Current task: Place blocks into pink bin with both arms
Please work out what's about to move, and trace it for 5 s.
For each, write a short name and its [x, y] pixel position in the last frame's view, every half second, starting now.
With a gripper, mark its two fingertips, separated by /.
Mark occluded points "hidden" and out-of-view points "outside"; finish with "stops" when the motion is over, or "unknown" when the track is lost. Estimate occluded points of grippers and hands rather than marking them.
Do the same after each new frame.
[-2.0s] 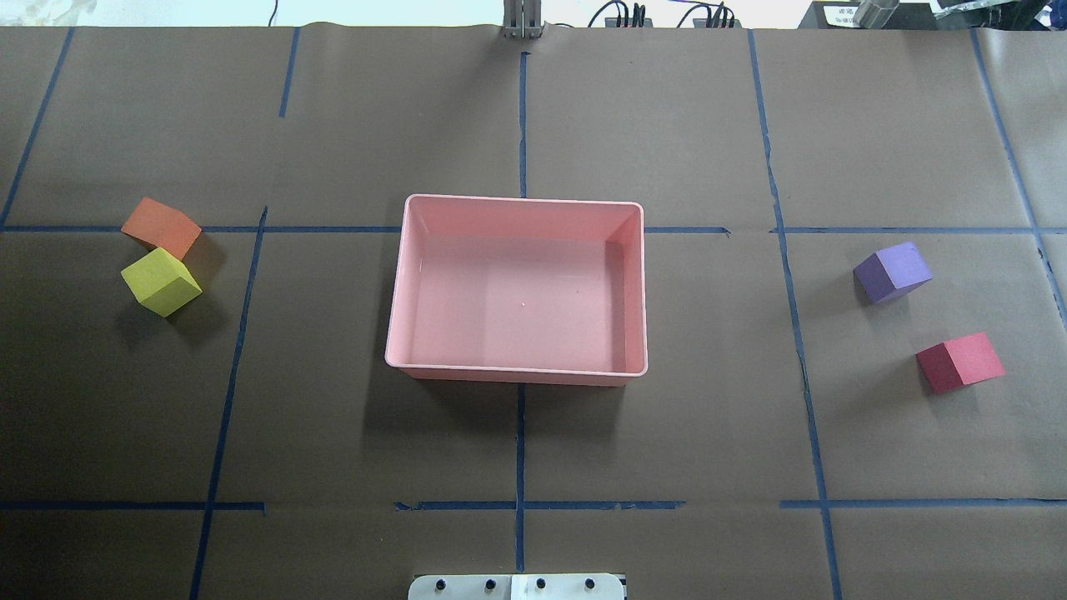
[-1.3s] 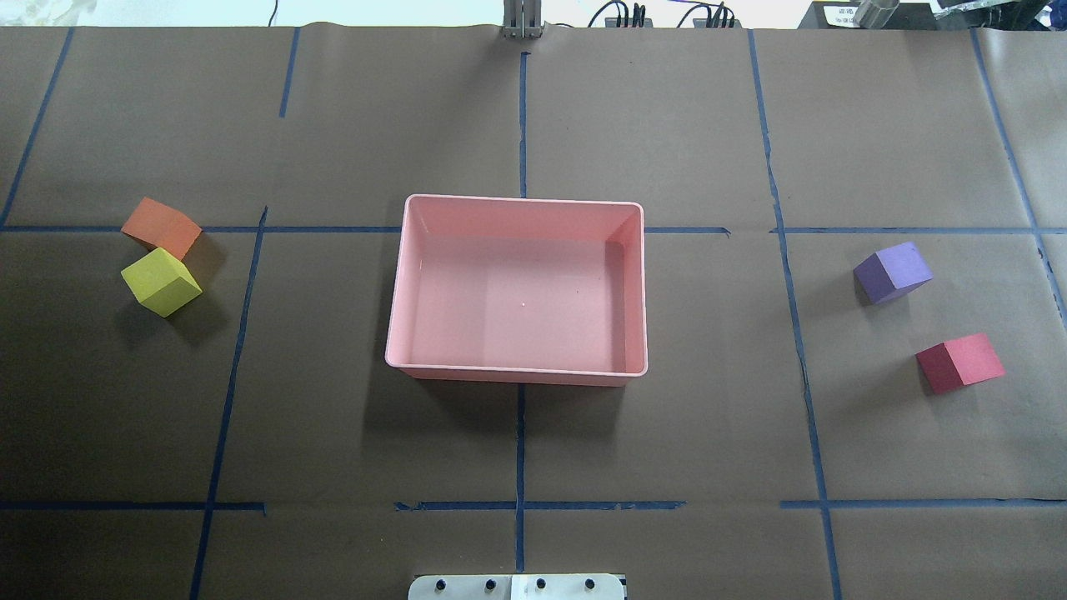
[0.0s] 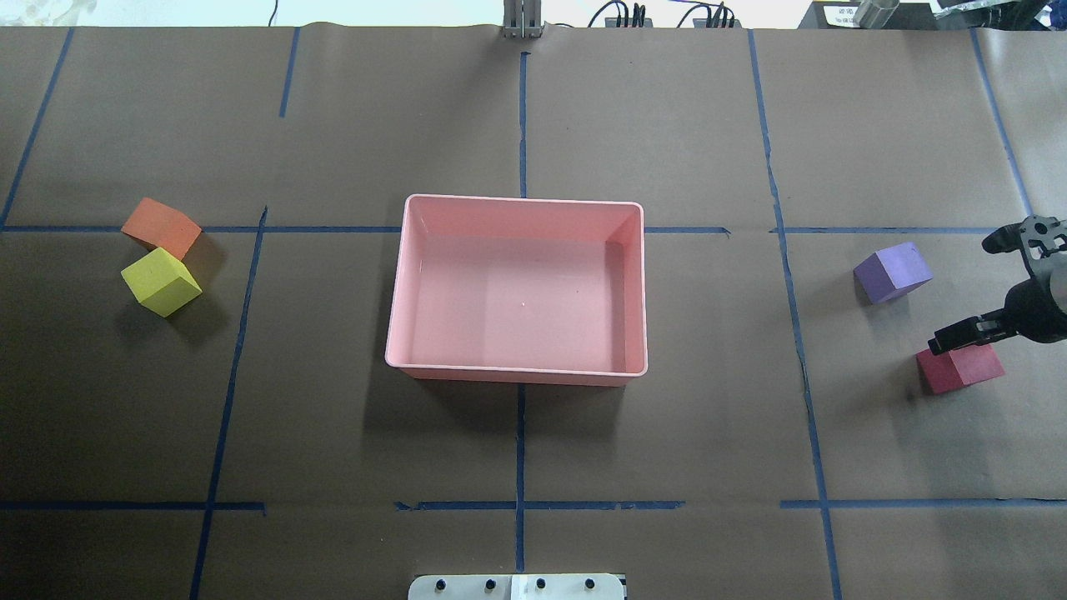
red block: [960, 362] [962, 363] [921, 355] [793, 331] [665, 306] [564, 291] [515, 293] [499, 293] stops
robot's left gripper: outside outside outside outside outside outside outside outside [70, 207]/[119, 223] [143, 224]/[194, 237] [159, 231]/[199, 242]
robot's right gripper: [931, 346]/[986, 335] [932, 371]/[986, 357] [926, 371]/[963, 362] [835, 323]/[876, 320] [652, 281]/[699, 286] [538, 279]/[607, 292] [558, 261]/[630, 272] [662, 221]/[732, 223] [811, 191]/[877, 179] [927, 211]/[988, 188] [937, 215]/[998, 192]

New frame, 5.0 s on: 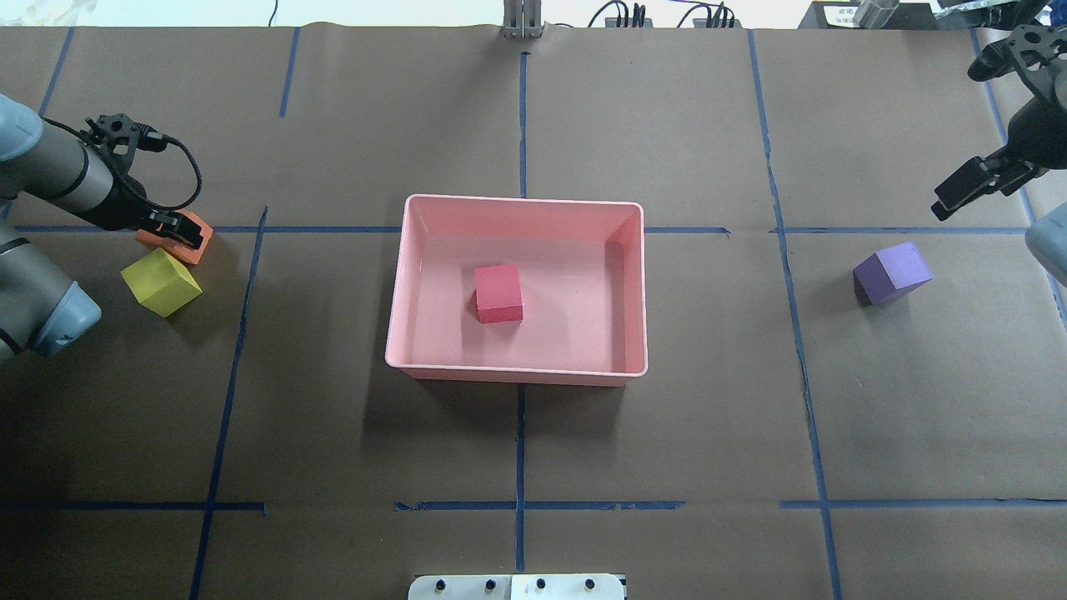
orange block: [175, 235] [197, 203] [283, 188] [429, 235] [587, 298] [584, 320] stops
purple block: [892, 272] [892, 272] [892, 272] [892, 272] [892, 272] [892, 272] [892, 272] [892, 272] [879, 273] [837, 243] [730, 278]
robot's left gripper: [159, 231]/[199, 242] [186, 203]/[221, 209] [254, 173]/[295, 171] [408, 232]/[452, 222] [504, 270]/[569, 252] [510, 274]/[578, 255] [507, 275]/[575, 256] [506, 275]/[575, 256] [504, 276]/[573, 257] [440, 284]/[511, 278] [325, 244]/[393, 258]
robot's right gripper: [937, 215]/[998, 192] [969, 226]/[1026, 200] [1024, 244]/outside [1032, 251]/outside [1022, 247]/outside [925, 249]/[976, 225] [882, 266]/[931, 245] [870, 292]/[918, 270] [852, 282]/[886, 269] [805, 250]/[845, 243] [700, 245]/[746, 247]

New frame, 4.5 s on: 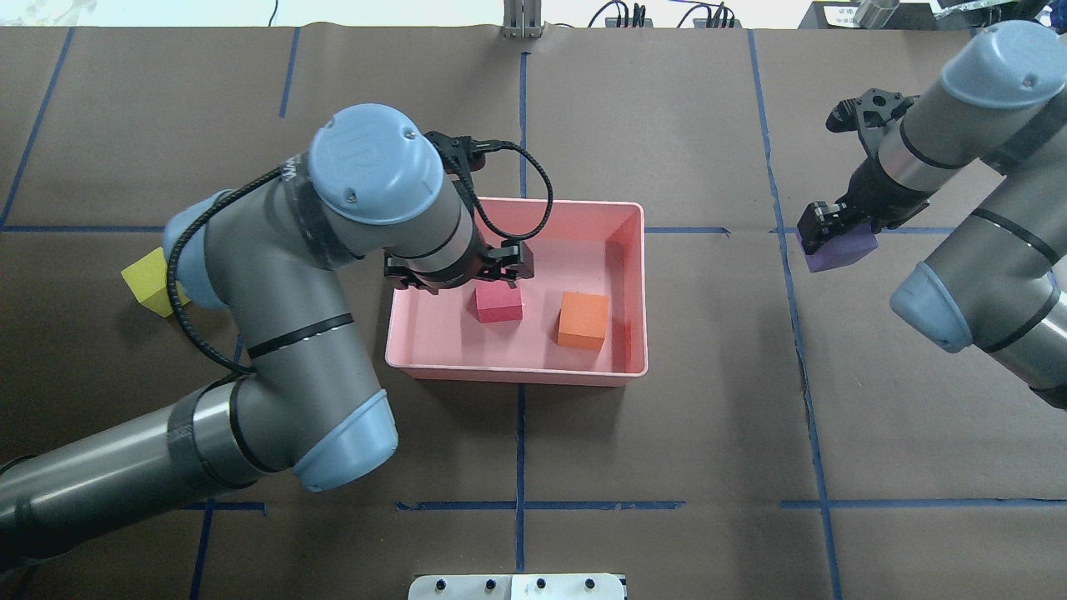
purple block: [837, 243] [730, 278] [623, 313] [548, 337] [535, 337] [523, 338] stops
yellow block: [162, 282] [162, 282] [162, 282] [162, 282] [162, 282] [162, 282] [162, 282] [162, 282] [164, 283] [179, 276] [210, 250]
robot's left gripper: [440, 284]/[511, 278] [325, 244]/[393, 258] [205, 194]/[265, 221] [126, 180]/[181, 213] [111, 191]/[153, 231] [112, 200]/[147, 243] [107, 223]/[142, 264] [130, 250]/[163, 289] [143, 270]/[174, 308] [162, 278]/[185, 305] [196, 250]/[219, 269]
robot's right gripper: [805, 250]/[845, 243] [700, 245]/[746, 247] [572, 297]/[619, 306] [513, 334]/[575, 346] [525, 322]/[596, 333] [544, 322]/[615, 332] [550, 324]/[620, 333] [556, 325]/[626, 335] [562, 328]/[631, 337] [562, 325]/[632, 333] [586, 292]/[658, 296]

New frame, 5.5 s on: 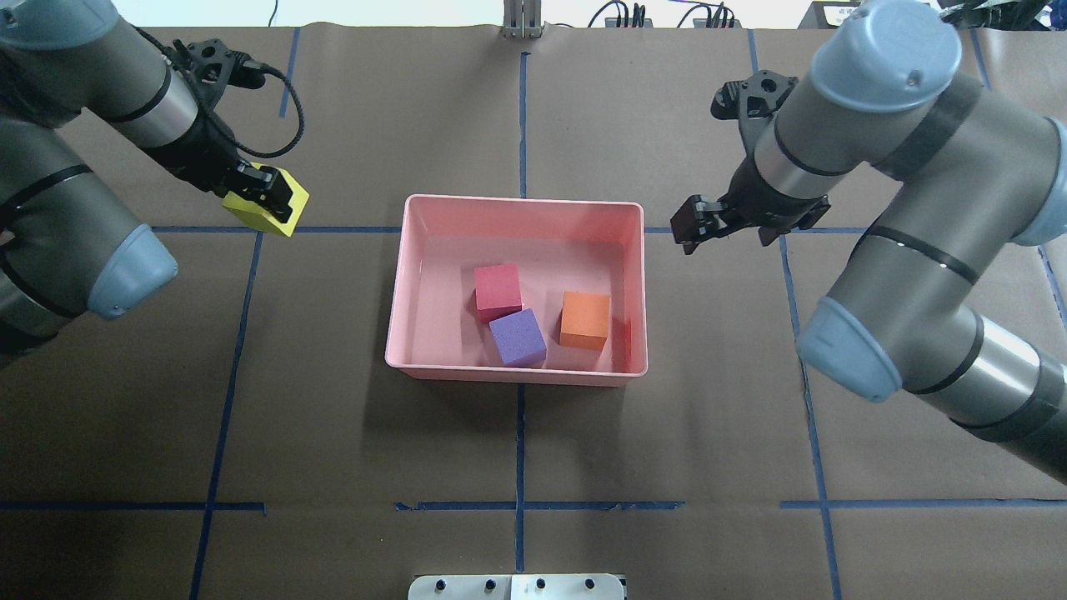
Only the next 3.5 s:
yellow block: [267, 200] [397, 222] [410, 244] [422, 266] [435, 288] stops
robot's left gripper: [254, 208]/[288, 218] [378, 227]/[419, 227] [427, 253]/[492, 251] [346, 243]/[415, 253] [200, 186]/[265, 207] outside/[42, 177] outside outside
robot's right gripper: [687, 248]/[758, 240] [819, 231]/[884, 211] [909, 235]/[971, 210] [1010, 247]/outside outside outside outside outside

